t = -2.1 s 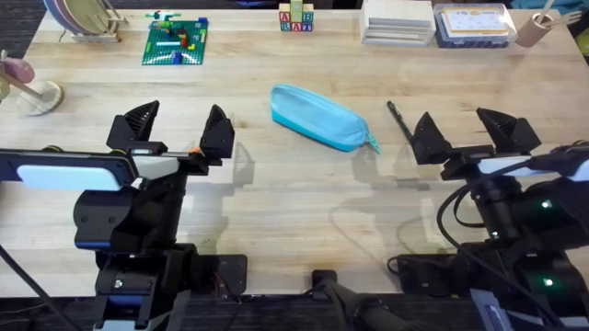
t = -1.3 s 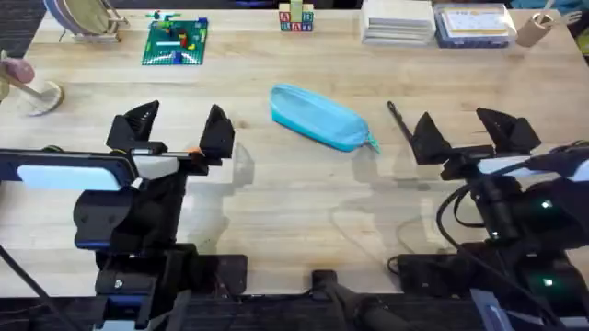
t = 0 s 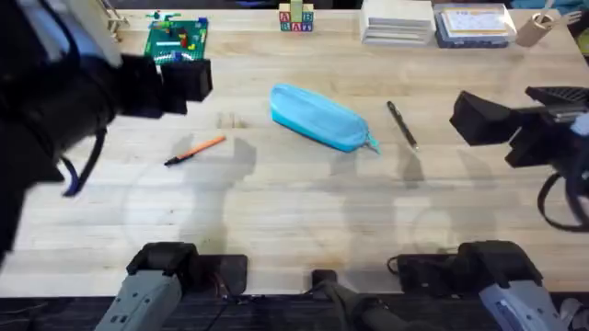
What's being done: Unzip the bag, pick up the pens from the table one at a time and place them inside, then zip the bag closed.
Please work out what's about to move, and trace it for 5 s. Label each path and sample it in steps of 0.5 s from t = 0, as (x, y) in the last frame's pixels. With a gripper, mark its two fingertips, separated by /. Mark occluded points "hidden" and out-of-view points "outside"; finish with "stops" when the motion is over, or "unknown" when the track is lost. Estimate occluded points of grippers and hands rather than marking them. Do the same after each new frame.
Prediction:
robot's left gripper: (124, 58)/(191, 64) (135, 46)/(197, 52) (152, 55)/(208, 61) (161, 60)/(215, 70) (206, 61)/(244, 87) (239, 31)/(258, 67) (251, 28)/(264, 69) (250, 8)/(257, 58) (263, 24)/(268, 65) (279, 59)/(279, 91) (281, 66)/(281, 97)
robot's right gripper: (467, 89)/(531, 86) (452, 87)/(510, 84) (440, 83)/(494, 82) stops

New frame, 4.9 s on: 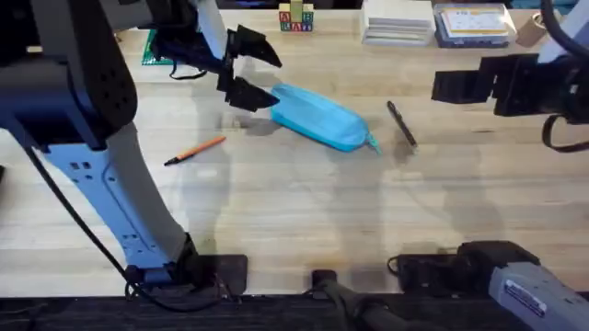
robot's left gripper: (281, 63)/(281, 95) (280, 69)/(280, 100) (288, 72)/(286, 103) (287, 72)/(285, 103) (286, 87)/(286, 88) stops
robot's right gripper: (440, 83)/(493, 81) (440, 83)/(493, 81) (439, 83)/(493, 81) (440, 83)/(493, 81) (440, 83)/(493, 81) (434, 97)/(486, 93) (412, 128)/(452, 109) (396, 137)/(428, 117) (379, 145)/(401, 128) (365, 148)/(382, 130) (362, 144)/(379, 123)

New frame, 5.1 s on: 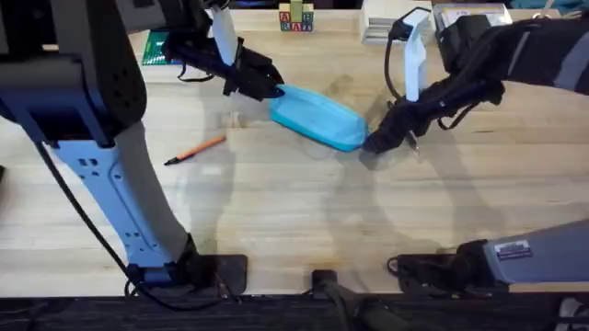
robot's right gripper: (363, 145)/(379, 124) (359, 148)/(374, 128) (362, 144)/(369, 135) (364, 142)/(368, 137) (365, 141)/(365, 141) (368, 144)/(368, 144) (372, 120)/(372, 120) (364, 110)/(364, 110) (358, 100)/(358, 100) (323, 89)/(323, 89) (303, 79)/(303, 79)

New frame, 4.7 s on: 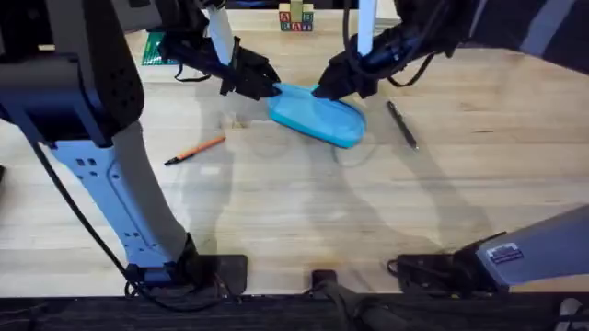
robot's left gripper: (283, 87)/(283, 87) (281, 86)/(281, 86) (281, 86)/(281, 86) (282, 86)/(282, 86) (282, 86)/(282, 86) (283, 87)/(283, 87) (283, 83)/(283, 92) (284, 73)/(282, 104) (270, 56)/(267, 96) (248, 39)/(257, 84) (222, 48)/(255, 70)
robot's right gripper: (311, 90)/(311, 90) (297, 77)/(297, 77) (275, 79)/(275, 79) (273, 80)/(273, 80) (276, 87)/(276, 87) (269, 106)/(285, 86) (299, 87)/(326, 59) (321, 91)/(351, 59) (327, 95)/(358, 63) (356, 104)/(385, 71) (395, 91)/(395, 91)

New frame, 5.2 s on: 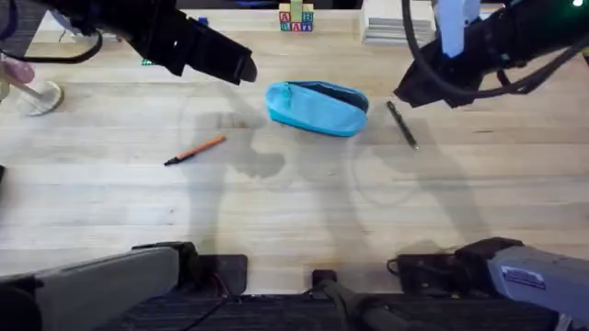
robot's left gripper: (221, 51)/(255, 69) (221, 55)/(256, 71) (221, 56)/(256, 71) (221, 56)/(256, 71) (221, 56)/(256, 71) (219, 56)/(255, 71) (216, 58)/(252, 74) (184, 72)/(229, 83) (189, 97)/(231, 106) (190, 109)/(232, 120) (189, 108)/(231, 119)
robot's right gripper: (394, 89)/(394, 89) (376, 93)/(376, 93) (362, 101)/(362, 101) (352, 106)/(352, 106) (345, 115)/(348, 104) (341, 124)/(351, 94) (354, 91)/(379, 57) (390, 91)/(432, 62) (410, 103)/(458, 74) (429, 100)/(478, 82) (419, 111)/(460, 96)

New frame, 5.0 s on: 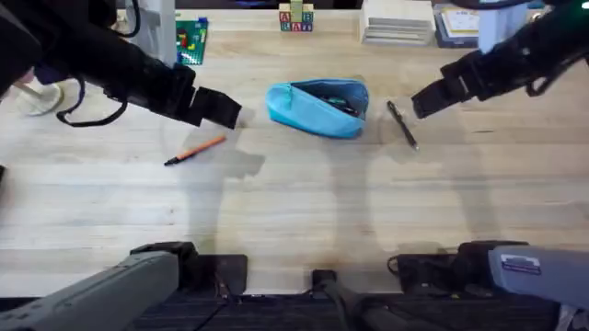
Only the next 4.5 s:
black pen: (402, 125) (402, 125) (402, 125) (402, 125) (400, 126) (399, 126) (402, 122) (422, 94) (444, 61) (416, 49)
robot's right gripper: (419, 111)/(460, 96) (401, 119)/(436, 106) (393, 113)/(428, 104) (390, 128)/(424, 120) (392, 128)/(422, 120) (399, 125)/(399, 125) (401, 130)/(401, 130) (427, 86)/(427, 86) (447, 61)/(447, 61) (408, 49)/(408, 48)

